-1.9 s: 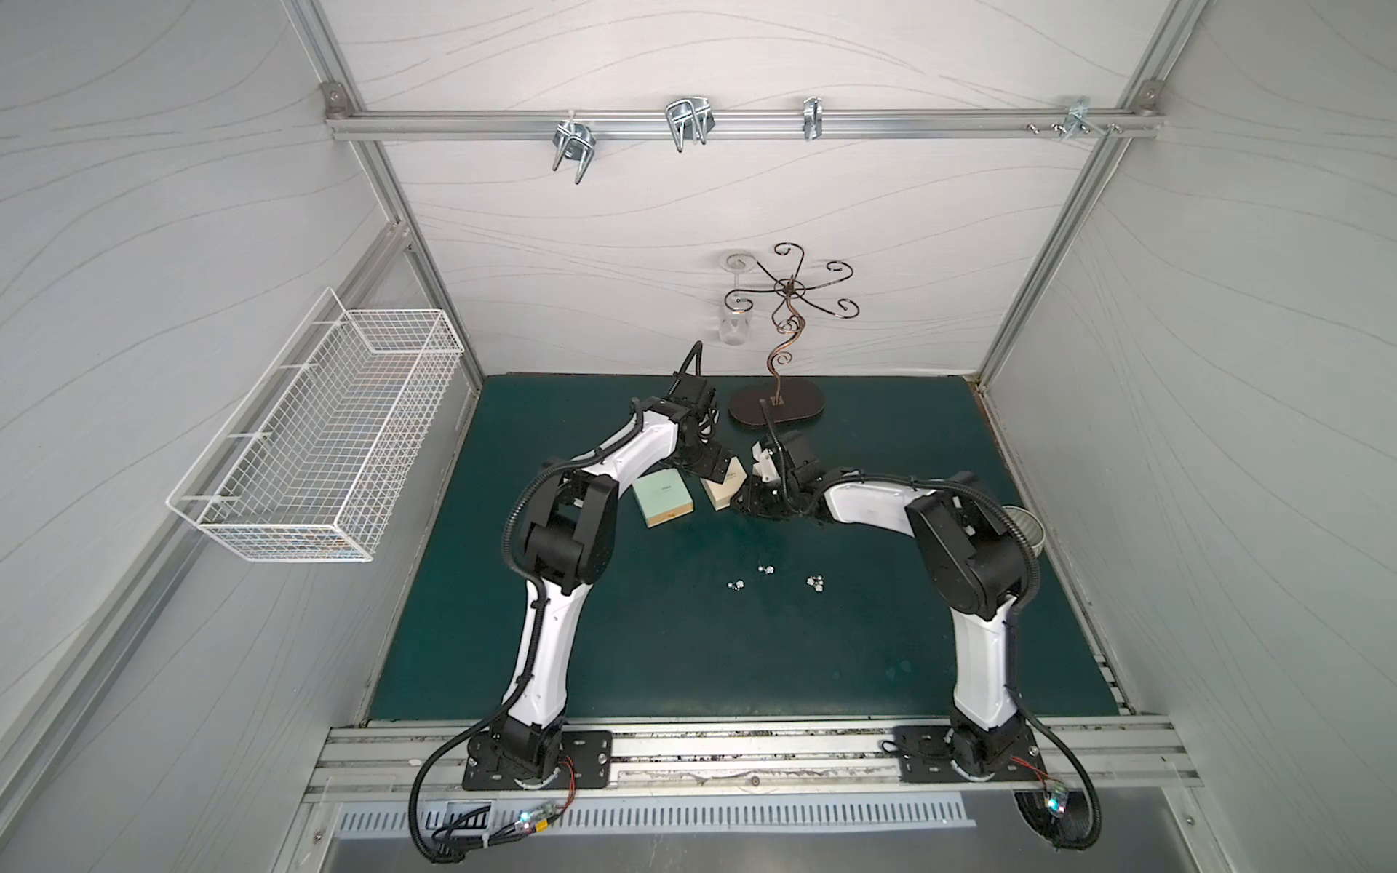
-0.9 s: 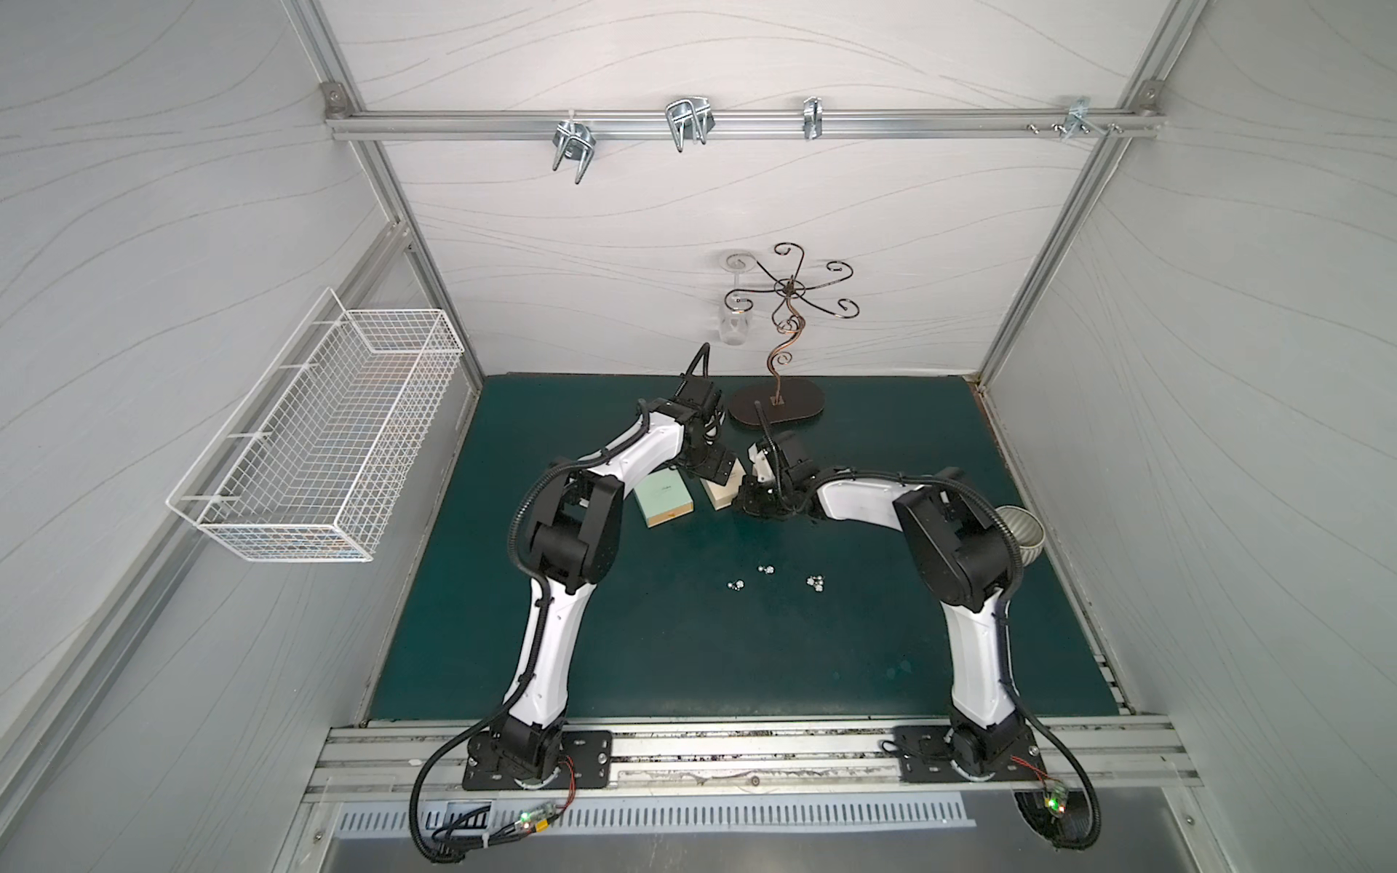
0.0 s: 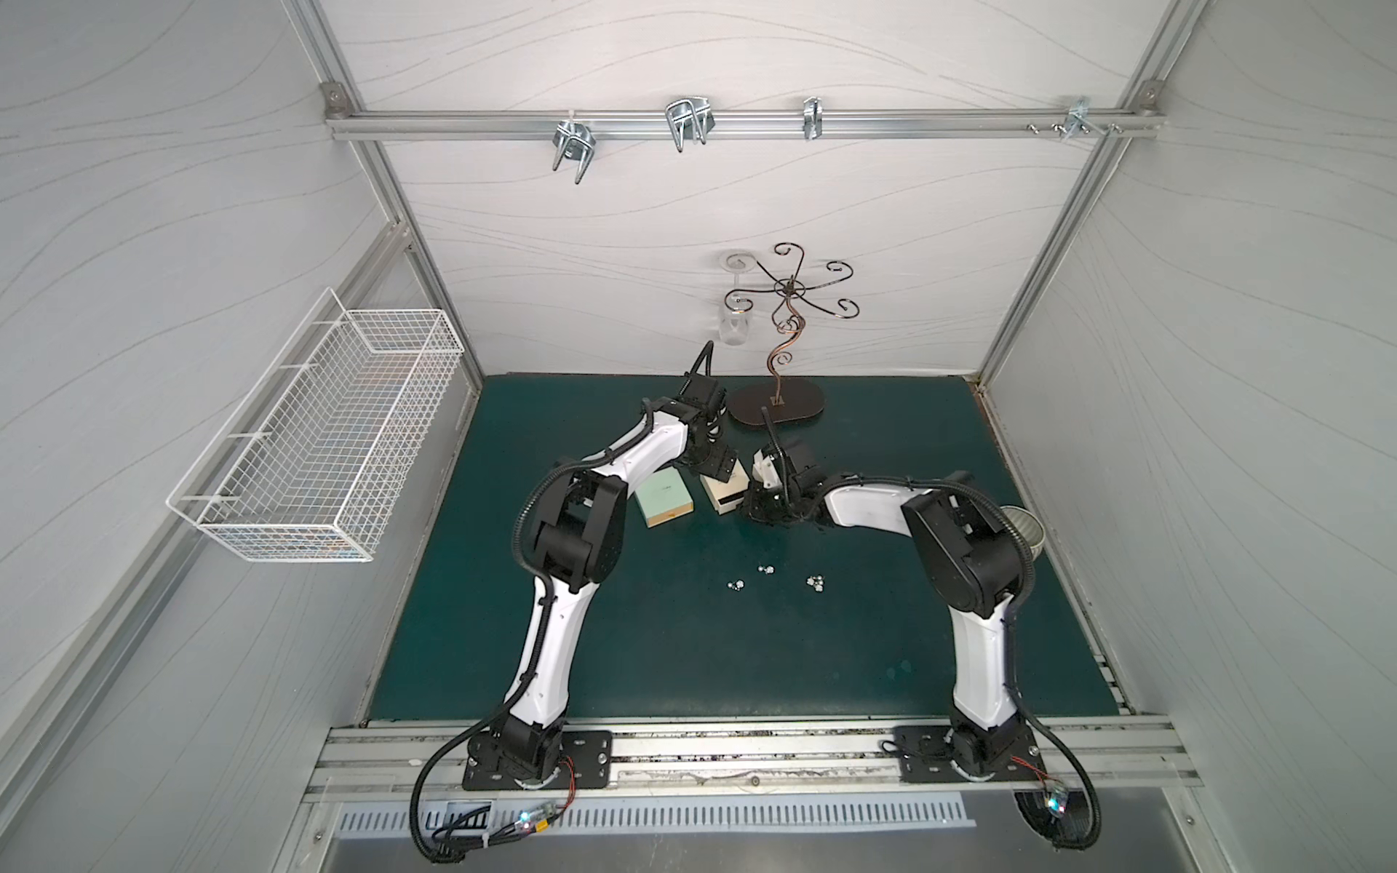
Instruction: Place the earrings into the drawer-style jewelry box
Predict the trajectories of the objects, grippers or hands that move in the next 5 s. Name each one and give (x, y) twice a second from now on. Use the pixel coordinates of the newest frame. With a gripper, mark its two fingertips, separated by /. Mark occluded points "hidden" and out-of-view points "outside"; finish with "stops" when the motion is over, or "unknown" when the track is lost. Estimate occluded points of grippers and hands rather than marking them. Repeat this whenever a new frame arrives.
left gripper: (727, 480)/(736, 461) (727, 480)/(736, 461) (727, 479)/(736, 460) (727, 478)/(736, 459) (722, 483)/(730, 463) (705, 519)/(710, 498) (688, 554)/(690, 533) (680, 583)/(683, 563) (673, 608)/(678, 588) stops
right gripper: (740, 509)/(744, 502) (742, 516)/(746, 510) (745, 520)/(749, 513) (747, 523)/(752, 516) (749, 529)/(756, 523) (749, 541)/(759, 543) (749, 552)/(762, 563) (732, 567)/(748, 579) (719, 580)/(739, 594) stops

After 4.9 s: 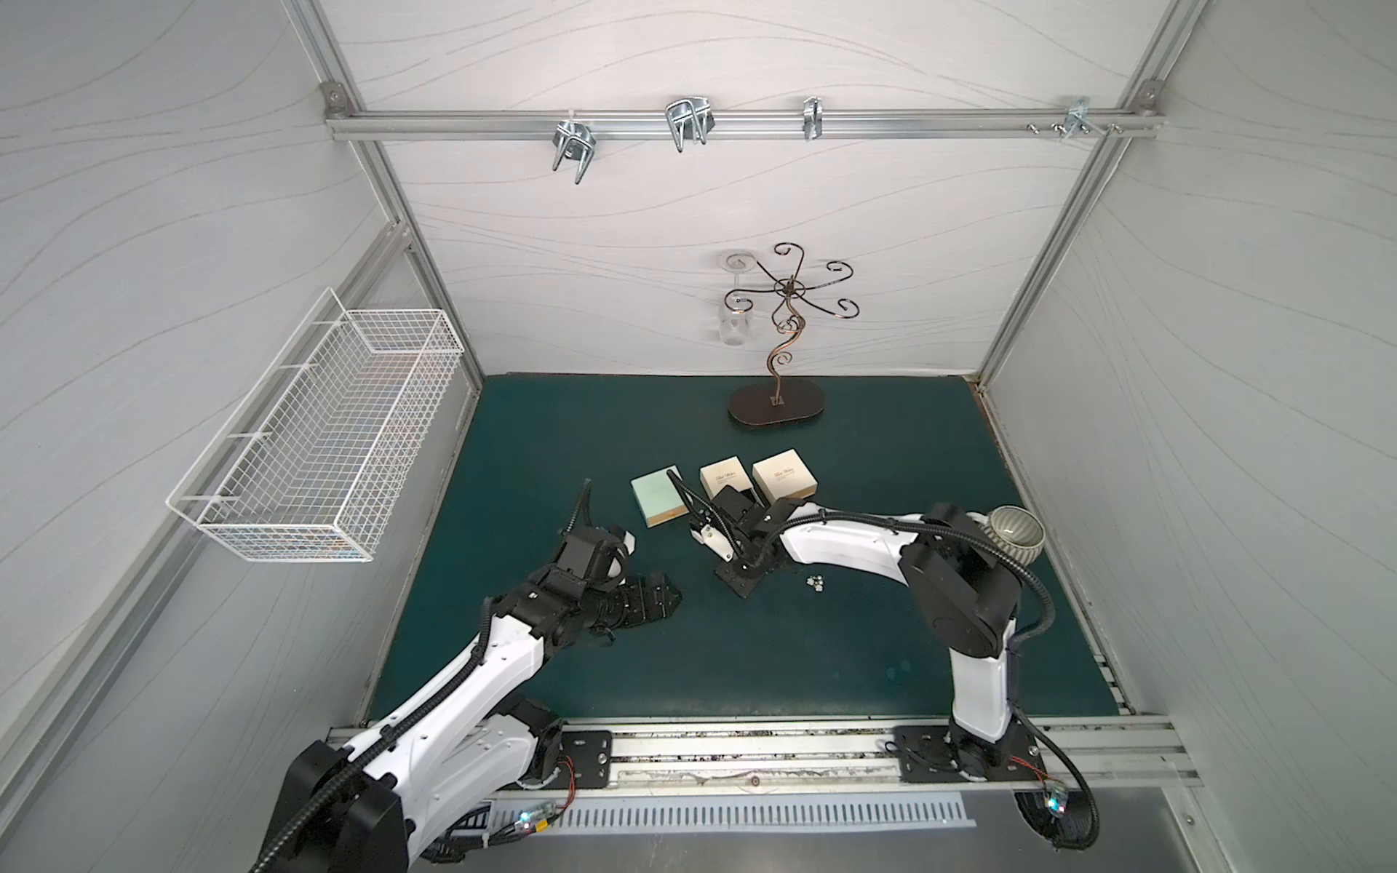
right gripper: (727, 583)/(742, 596) (731, 574)/(745, 587) (733, 554)/(747, 568) (731, 515)/(747, 529) (730, 510)/(744, 522) (728, 507)/(742, 518) (727, 504)/(740, 515) (745, 521)/(759, 533) (760, 543)/(776, 557) (753, 562)/(768, 576) (751, 567)/(766, 580)

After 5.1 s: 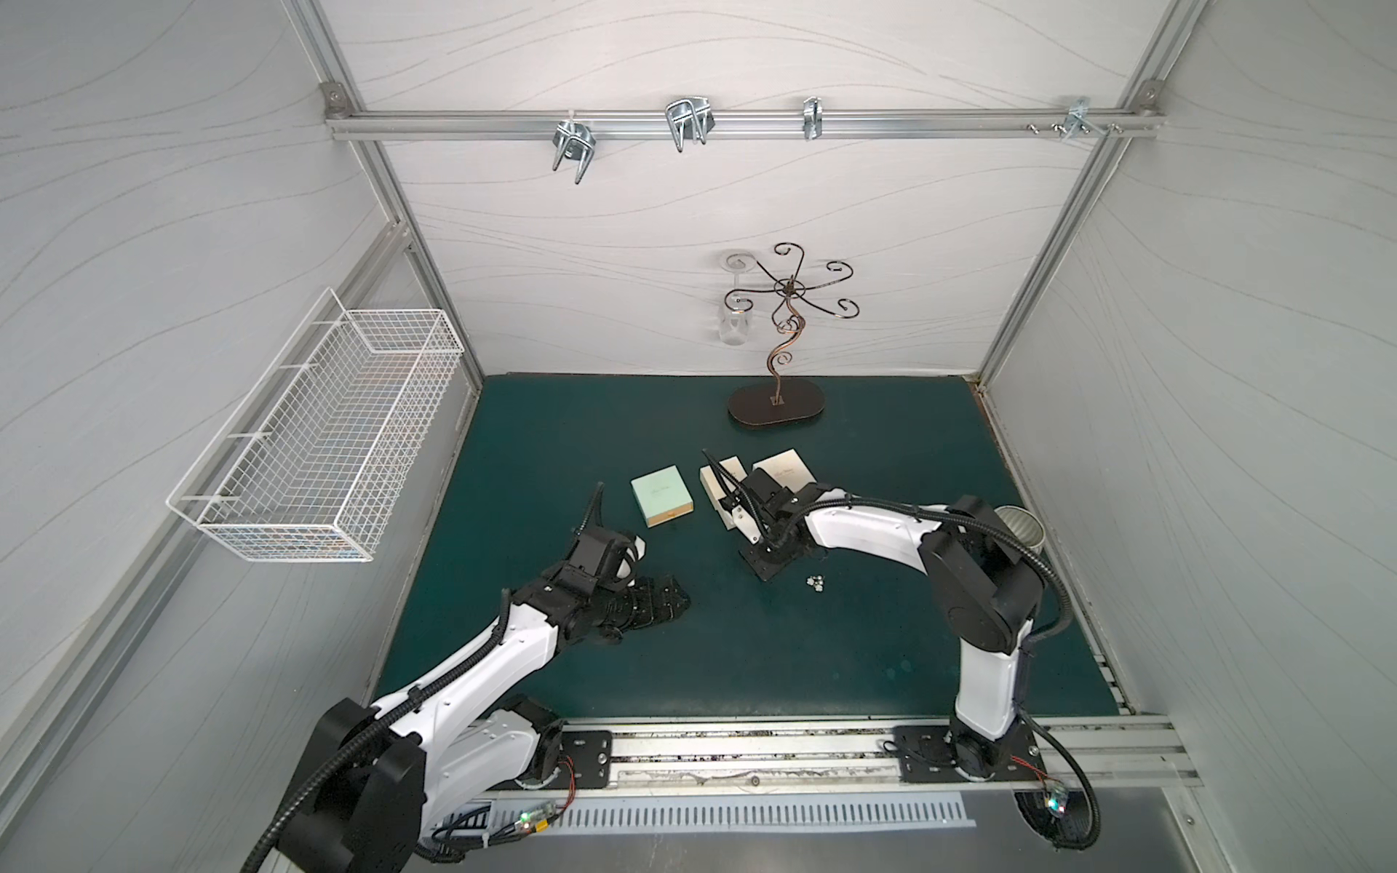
left gripper: (683, 611)/(690, 596) (683, 611)/(690, 596) (683, 611)/(690, 596) (685, 611)/(692, 596) (685, 611)/(692, 596) (685, 611)/(692, 596) (685, 611)/(692, 596) (685, 611)/(692, 596) (687, 604)/(693, 588) (692, 590)/(697, 571) (702, 565)/(705, 544)
right gripper: (751, 567)/(766, 581) (753, 567)/(766, 581) (755, 569)/(766, 581) (760, 559)/(771, 570) (753, 511)/(764, 520) (749, 500)/(760, 509) (747, 500)/(758, 510) (744, 500)/(755, 511) (753, 494)/(765, 507) (767, 498)/(778, 511) (778, 516)/(788, 529)

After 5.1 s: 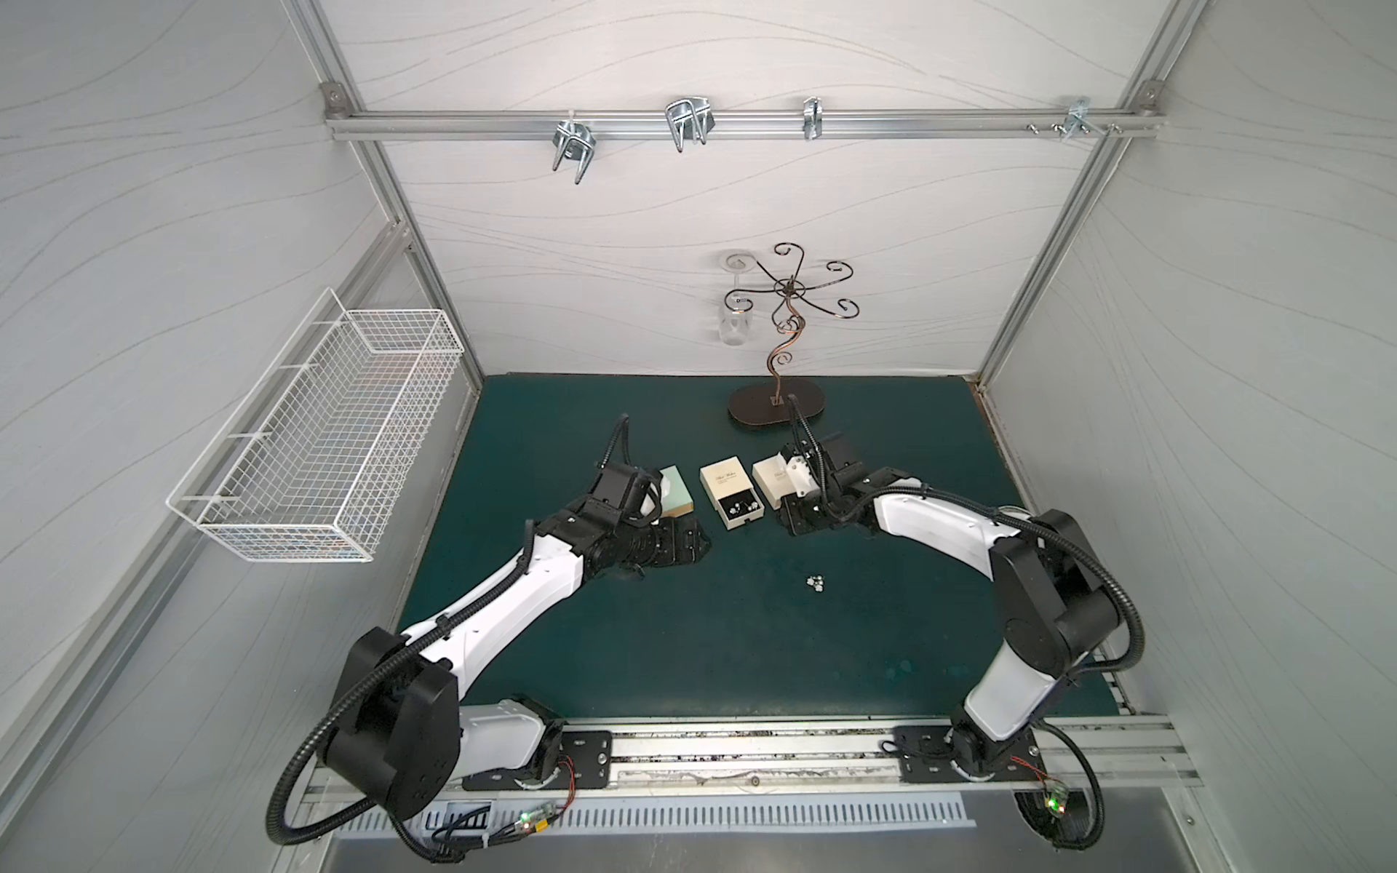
left gripper: (705, 559)/(707, 537) (712, 517)/(714, 498) (725, 487)/(729, 469) (728, 472)/(732, 455) (732, 454)/(737, 439) (735, 438)/(739, 422) (736, 436)/(740, 421) (736, 443)/(740, 428) stops
right gripper: (779, 522)/(790, 535) (779, 524)/(788, 539) (779, 524)/(788, 539) (776, 522)/(785, 539) (769, 522)/(777, 539) (759, 523)/(766, 537) (752, 523)/(757, 535) (746, 519)/(749, 530) (743, 514)/(745, 525) stops

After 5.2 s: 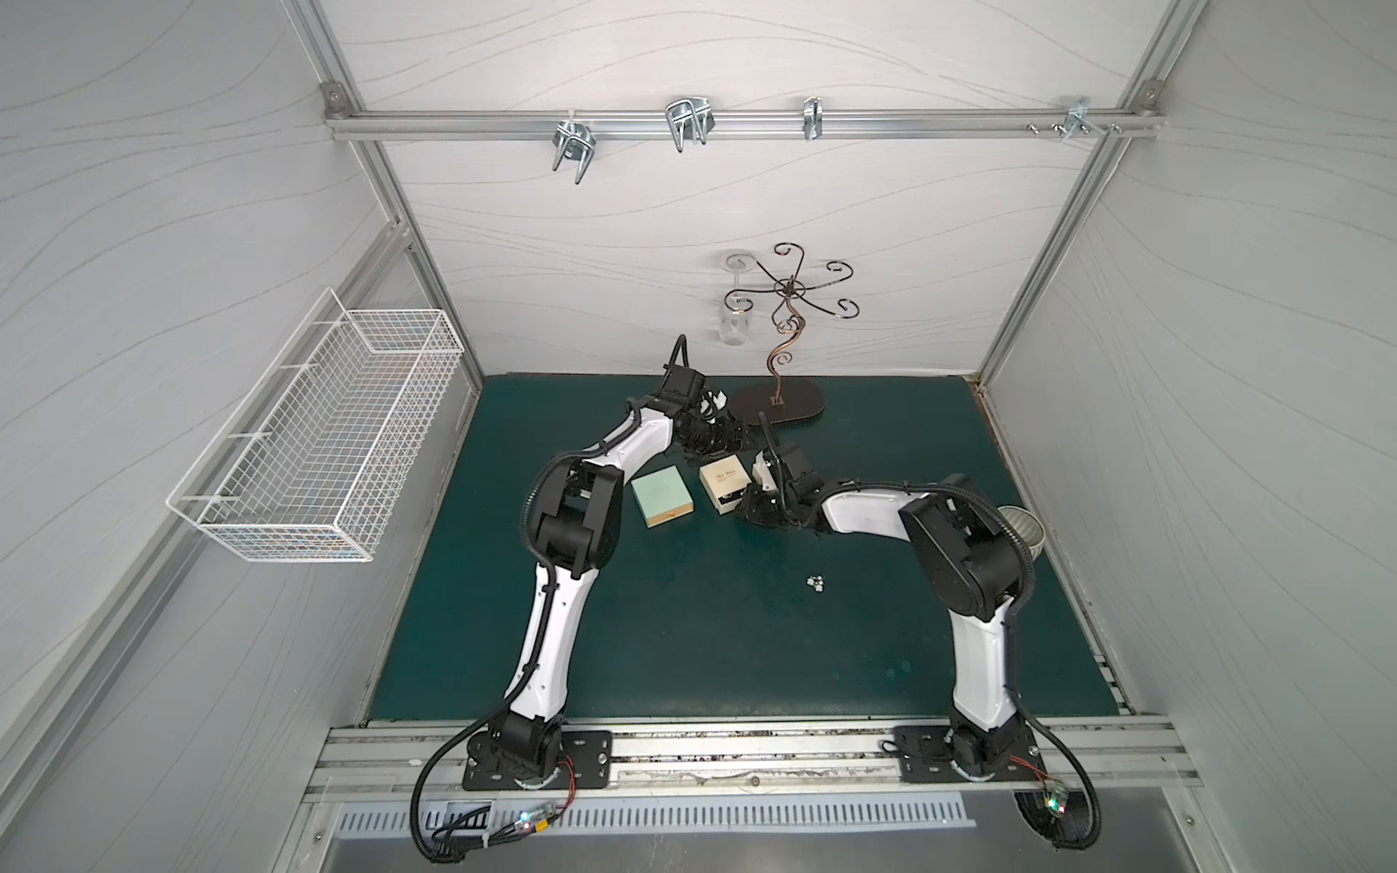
left gripper: (736, 450)/(742, 434) (734, 450)/(740, 434) (731, 450)/(738, 434) (729, 450)/(736, 434) (728, 450)/(735, 434) (725, 446)/(732, 431) (720, 439)/(727, 423) (674, 451)/(678, 432) (650, 489)/(656, 471) (651, 499)/(661, 482) (652, 498)/(663, 482)
right gripper: (738, 504)/(738, 515) (734, 499)/(734, 510) (733, 496)/(733, 507) (738, 496)/(739, 507) (741, 495)/(742, 506) (738, 491)/(739, 502) (744, 491)/(747, 502) (719, 500)/(722, 513) (684, 510)/(688, 523) (672, 511)/(677, 523) (669, 511)/(673, 522)

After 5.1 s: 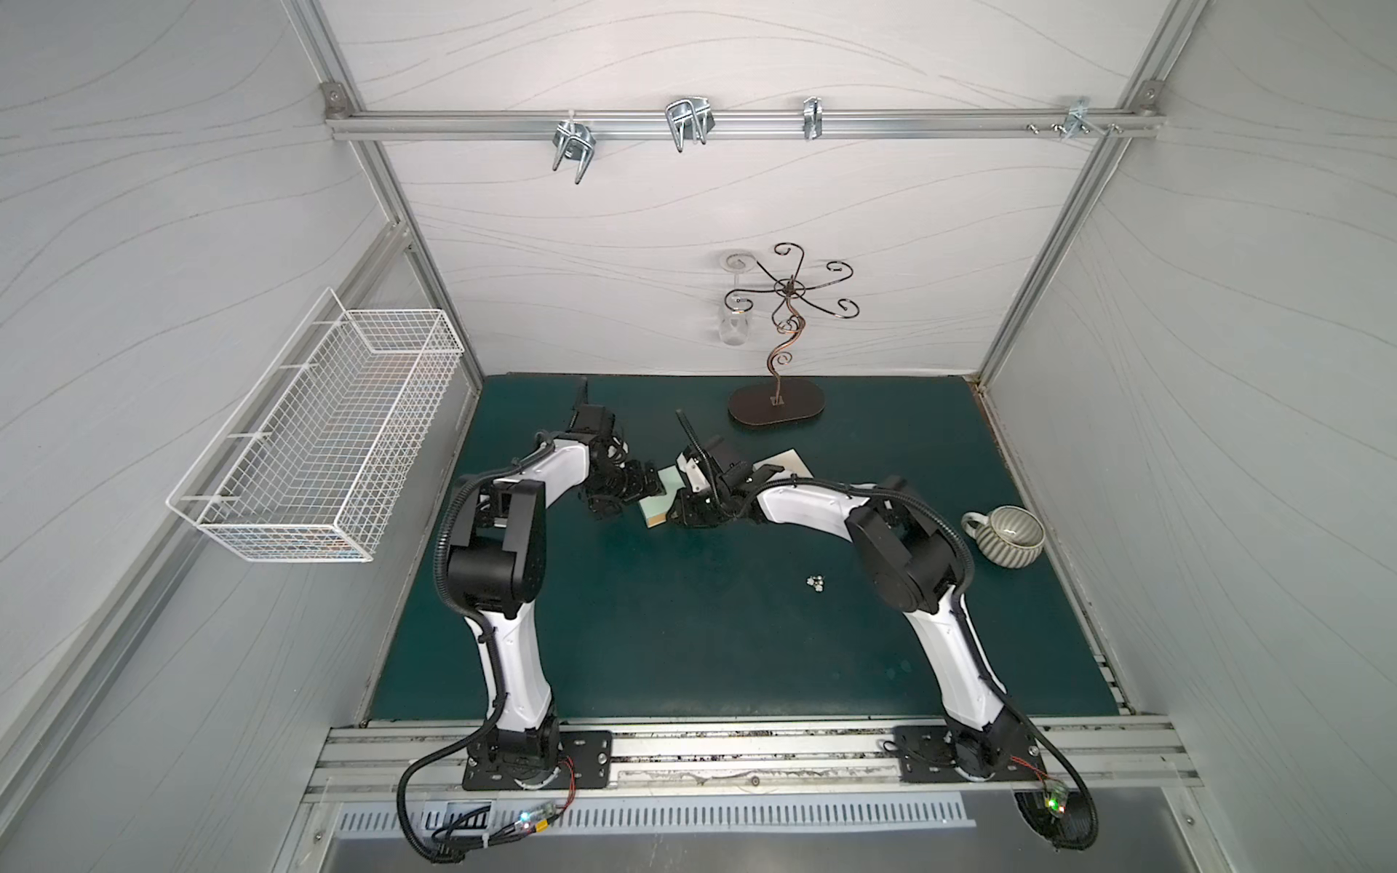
left gripper: (653, 498)/(664, 482) (653, 497)/(664, 482) (653, 496)/(664, 481) (653, 495)/(664, 480) (653, 495)/(662, 480) (653, 492)/(660, 477) (653, 491)/(659, 476) (653, 491)/(659, 476) (653, 491)/(659, 476) (653, 481)/(658, 465) (653, 471)/(657, 454)
right gripper: (668, 511)/(672, 522) (669, 513)/(673, 522) (671, 515)/(674, 523) (672, 517)/(674, 524) (676, 521)/(678, 528) (677, 522)/(679, 528) (679, 526)/(681, 533) (685, 533)/(687, 540) (691, 540)/(693, 547) stops

